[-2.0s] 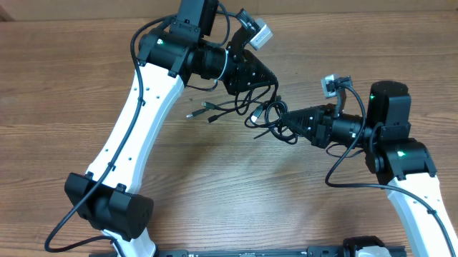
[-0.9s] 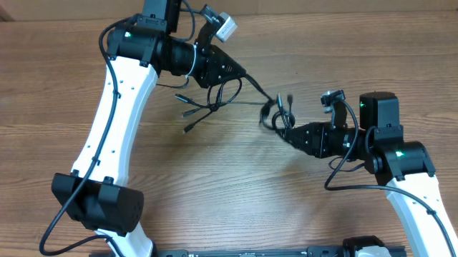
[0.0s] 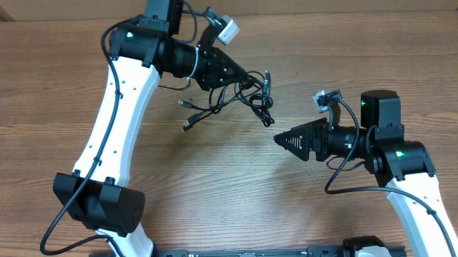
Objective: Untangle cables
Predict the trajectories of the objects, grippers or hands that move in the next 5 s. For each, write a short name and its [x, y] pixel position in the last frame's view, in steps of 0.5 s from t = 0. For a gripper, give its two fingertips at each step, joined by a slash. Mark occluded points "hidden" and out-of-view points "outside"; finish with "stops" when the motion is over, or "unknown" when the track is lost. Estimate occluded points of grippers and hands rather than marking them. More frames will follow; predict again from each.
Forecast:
tangled black cables: [239, 99] [255, 107] [260, 111] [245, 121] [235, 128] [232, 130] stops
robot's left gripper: [248, 76]/[248, 77] [262, 84]/[262, 84] [266, 89]/[266, 89] [262, 86]/[269, 96] [253, 84]/[267, 99] [216, 92]/[243, 108] [210, 105]/[237, 119] [206, 125]/[231, 140] [212, 119]/[231, 141] [214, 116]/[223, 145] [217, 121]/[224, 146]
robot's right gripper: [277, 140]/[289, 132] [268, 148]/[275, 133] [268, 145]/[276, 129] [268, 144]/[276, 128] [268, 144]/[276, 128] [270, 139]/[282, 125] [270, 136]/[284, 128] [267, 133]/[284, 124] stops

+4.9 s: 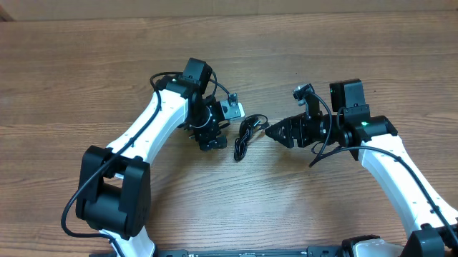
tangled black cables: [232, 130] [233, 131] [233, 147] [238, 152] [247, 149] [250, 146] [250, 146] [251, 147] [260, 147] [273, 148] [280, 151]
robot's left gripper: [217, 120]/[224, 146] [221, 131]/[222, 133] [222, 144]/[222, 144] [234, 142]/[234, 143] [252, 126]/[252, 127] [256, 125]/[256, 125] [249, 124]/[249, 124] stops
robot's right gripper: [268, 132]/[282, 126] [269, 132]/[282, 126] [269, 132]/[282, 127] [264, 135]/[275, 128] [249, 149]/[256, 140] [250, 148]/[255, 141] [251, 143]/[262, 132] [256, 127]/[260, 123] [280, 129]/[280, 129] [301, 125]/[301, 125] [332, 114]/[332, 114]

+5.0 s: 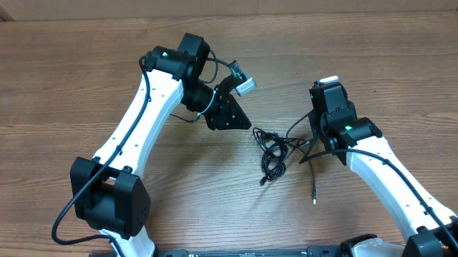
tangled black cables: [280, 151] [278, 152] [277, 153] [276, 153] [276, 154] [275, 155] stops
robot's left gripper: [249, 125]/[250, 126] [244, 121]/[250, 131] [229, 114]/[244, 137] [224, 106]/[240, 131] stops
robot's right gripper: [332, 114]/[332, 114] [310, 104]/[347, 98] [275, 117]/[307, 105] [263, 138]/[289, 125] [267, 156]/[291, 144] [270, 175]/[293, 164] [265, 164]/[286, 153] [262, 139]/[283, 125] [293, 112]/[320, 106] [284, 138]/[310, 132] [276, 151]/[300, 143]

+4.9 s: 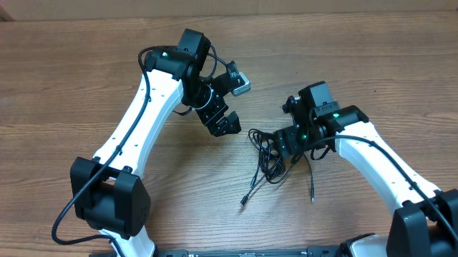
tangled black cables: [275, 158] [276, 159] [276, 160] [277, 159] [277, 158] [277, 158] [275, 158] [270, 151] [272, 129] [281, 101] [291, 106]
robot's right gripper: [276, 148]/[300, 140] [271, 153]/[293, 146] [270, 156]/[291, 148] [273, 147]/[297, 138] [266, 143]/[291, 131] [270, 147]/[293, 129] [276, 152]/[290, 141] [279, 151]/[280, 151] [282, 110]/[283, 110] [300, 95]/[301, 95] [310, 100]/[311, 100]

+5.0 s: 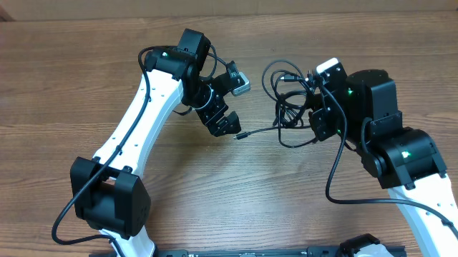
tangled black cables: [291, 106] [297, 111] [292, 111] [284, 110] [278, 107] [279, 100] [275, 101] [267, 108] [256, 119] [249, 121] [248, 111]
robot's left gripper: [224, 106]/[239, 131] [233, 94]/[248, 120] [258, 56]/[271, 79] [261, 58]/[275, 79] [263, 63]/[275, 78] [262, 73]/[270, 81] [262, 79]/[262, 79] [260, 82]/[260, 82] [245, 96]/[245, 96] [237, 101]/[237, 101] [241, 94]/[241, 94]
robot's right gripper: [310, 100]/[311, 100] [317, 106]/[318, 106] [313, 102]/[314, 102] [304, 100]/[305, 99] [297, 97]/[298, 97] [299, 92]/[300, 92] [299, 93]/[300, 92] [286, 108]/[314, 89] [283, 110]/[318, 87] [280, 98]/[317, 79] [268, 95]/[302, 81]

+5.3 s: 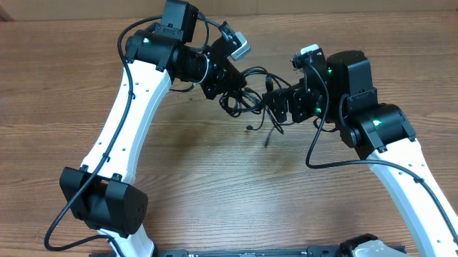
tangled black cables: [252, 99] [258, 103] [252, 100] [242, 96] [245, 98] [254, 104] [253, 106] [267, 111] [267, 108] [257, 102] [253, 101]
robot's left gripper: [246, 83]/[246, 83] [250, 86]/[250, 86] [236, 82]/[237, 82] [232, 80]/[232, 81] [239, 74]/[239, 74] [248, 82]/[248, 82] [244, 85]/[244, 85] [262, 88]/[262, 88] [253, 80]/[253, 80] [248, 77]/[248, 77] [245, 78]/[245, 78]
robot's right gripper: [266, 98]/[298, 83] [275, 94]/[310, 83] [285, 96]/[321, 89] [274, 101]/[307, 92] [260, 107]/[286, 93] [267, 100]/[296, 86] [268, 92]/[297, 79] [273, 92]/[304, 80] [319, 87]/[356, 84] [340, 88]/[378, 89] [313, 91]/[342, 85]

